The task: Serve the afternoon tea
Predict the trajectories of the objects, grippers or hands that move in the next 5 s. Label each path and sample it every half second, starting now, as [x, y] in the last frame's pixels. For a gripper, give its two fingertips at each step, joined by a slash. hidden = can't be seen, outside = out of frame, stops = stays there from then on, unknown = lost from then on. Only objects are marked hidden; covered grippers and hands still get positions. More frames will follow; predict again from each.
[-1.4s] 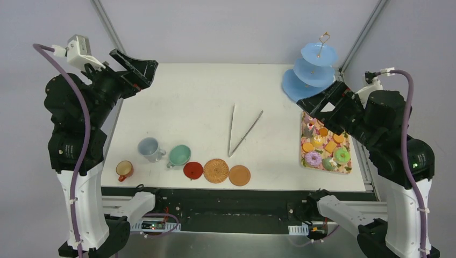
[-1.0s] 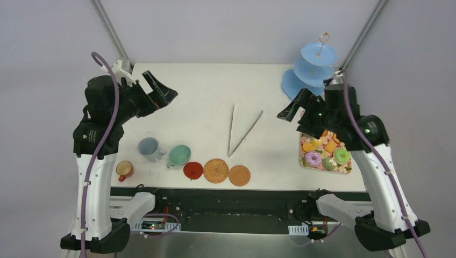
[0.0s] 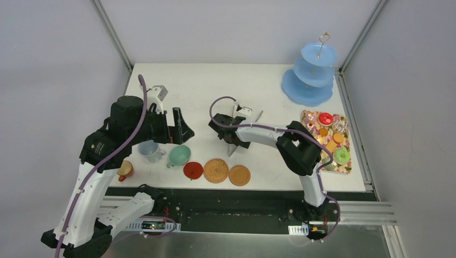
metal tongs: [241, 130] [242, 129] [243, 128] [244, 128] [244, 128] [248, 124] [276, 114] [299, 112] [311, 120] [311, 125] [311, 127]
robot's left gripper: [175, 130]/[195, 132] [170, 130]/[191, 137] [175, 131]/[195, 135] [176, 125]/[197, 127] [185, 123]/[205, 121] [193, 119]/[213, 115] [193, 112]/[213, 109] [191, 113]/[211, 113] stops
robot's right gripper: [226, 136]/[244, 141] [231, 133]/[247, 137] [237, 134]/[249, 136] [242, 132]/[252, 134] [237, 129]/[247, 132] [242, 126]/[252, 130] [268, 112]/[277, 119] [293, 110]/[303, 117] [307, 118]/[317, 122] [307, 124]/[317, 127] [307, 128]/[315, 130]

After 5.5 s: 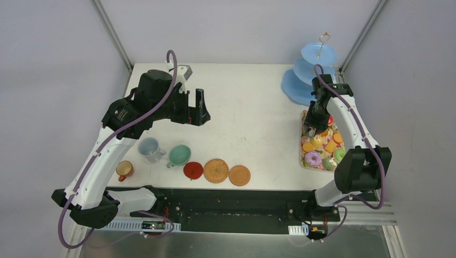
metal tongs: [310, 128] [316, 123] [308, 104] [305, 100] [302, 98] [301, 97] [302, 97] [307, 109] [311, 115] stops
chocolate cake slice: [308, 131] [314, 125] hidden hidden hidden hidden hidden [301, 92] stops
robot's left gripper: [190, 113]/[211, 116] [190, 113]/[211, 116] [189, 118]/[210, 122] [186, 121]/[208, 125] [185, 122]/[206, 126] [184, 121]/[205, 126] [182, 121]/[204, 125] [181, 118]/[203, 122] [178, 115]/[200, 120] stops
robot's right gripper: [308, 131]/[314, 132] [312, 125]/[315, 126] [304, 105]/[307, 106] [302, 99]/[305, 100] [298, 98]/[303, 99] [296, 96]/[304, 99] [296, 95]/[304, 98] [302, 104]/[311, 107] [306, 115]/[315, 118] [307, 117]/[317, 120] [309, 118]/[319, 121]

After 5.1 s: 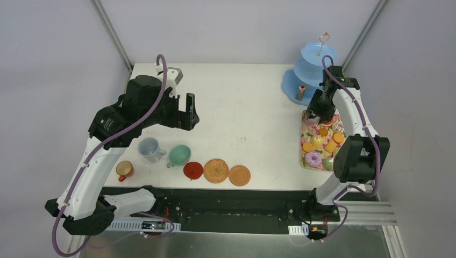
metal tongs: [312, 117] [313, 118] [314, 117] [317, 109] [318, 104] [318, 101] [315, 103] stops
pink cupcake: [310, 119] [312, 120] [314, 118] [317, 111] [318, 105] hidden hidden hidden hidden hidden hidden
robot's right gripper: [309, 118]/[319, 121] [309, 120]/[318, 122] [310, 120]/[317, 122] [314, 111]/[320, 113] [315, 104]/[320, 105] [313, 97]/[318, 99] [312, 98]/[317, 100] [308, 97]/[313, 99] [307, 95]/[314, 97] [307, 96]/[314, 98] [307, 99]/[314, 101]

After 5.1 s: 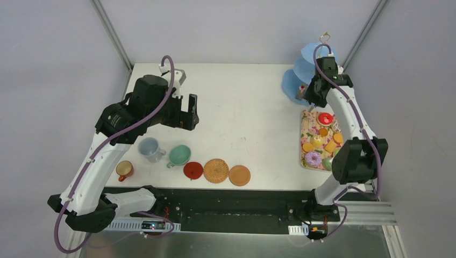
metal tongs: [313, 103] [316, 123] [315, 124] [314, 124] [311, 126] [310, 125] [311, 123] [313, 117] [298, 87] [296, 82] [294, 77]
red-topped tart: [325, 119] hidden hidden hidden hidden hidden hidden hidden [301, 73] hidden hidden
robot's left gripper: [176, 113]/[199, 119] [180, 116]/[202, 124] [177, 118]/[199, 127] [179, 119]/[201, 129] [179, 119]/[201, 129] [179, 118]/[201, 129] [179, 117]/[201, 130] [180, 117]/[202, 129] [180, 117]/[202, 128] [178, 115]/[201, 127] [176, 114]/[199, 125]
robot's right gripper: [309, 100]/[317, 102] [311, 119]/[319, 124] [312, 124]/[319, 131] [309, 122]/[317, 129] [307, 122]/[316, 129] [309, 122]/[315, 127] [309, 122]/[314, 125] [309, 116]/[316, 120] [294, 86]/[300, 89] [288, 77]/[294, 80] [291, 71]/[297, 75]

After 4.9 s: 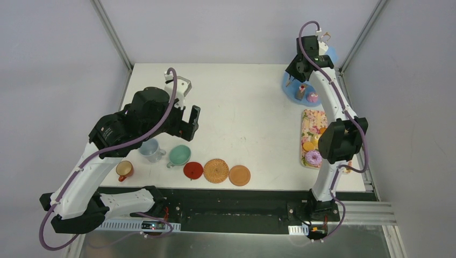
metal tongs: [294, 77] [294, 77] [294, 78] [294, 80] [297, 95] [309, 126] [311, 136] [309, 135] [307, 132] [290, 114] [261, 89]
robot's left gripper: [176, 114]/[199, 125] [177, 113]/[199, 126] [177, 113]/[199, 126] [176, 114]/[198, 126] [177, 116]/[199, 129] [178, 120]/[199, 134] [178, 122]/[199, 135] [179, 120]/[200, 135] [181, 119]/[202, 134] stops
robot's right gripper: [291, 71]/[297, 75] [291, 74]/[298, 77] [290, 74]/[299, 78] [290, 74]/[300, 79] [288, 85]/[299, 90] [300, 119]/[311, 125] [307, 131]/[316, 140] [303, 133]/[311, 141] [304, 135]/[309, 140] [285, 112]/[291, 115] [259, 87]/[264, 90]

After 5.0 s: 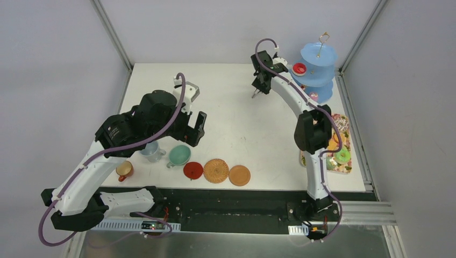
metal tongs: [260, 88] [267, 84] [275, 81] [280, 82] [280, 85] [277, 88] [274, 93] [283, 109] [320, 139] [321, 156] [321, 161]
robot's left gripper: [183, 120]/[205, 132] [183, 120]/[205, 132] [183, 120]/[204, 132] [181, 119]/[203, 133] [179, 120]/[200, 134] [178, 120]/[200, 134] [177, 120]/[198, 134] [176, 122]/[197, 137] [181, 123]/[202, 137] stops
robot's right gripper: [259, 86]/[263, 89] [267, 78]/[272, 80] [275, 76]/[279, 79] [281, 77]/[285, 80] [280, 80]/[287, 85] [275, 84]/[283, 88] [270, 87]/[278, 91] [273, 102]/[282, 106] [317, 131]/[325, 139] [320, 150]/[327, 159] [319, 157]/[326, 167]

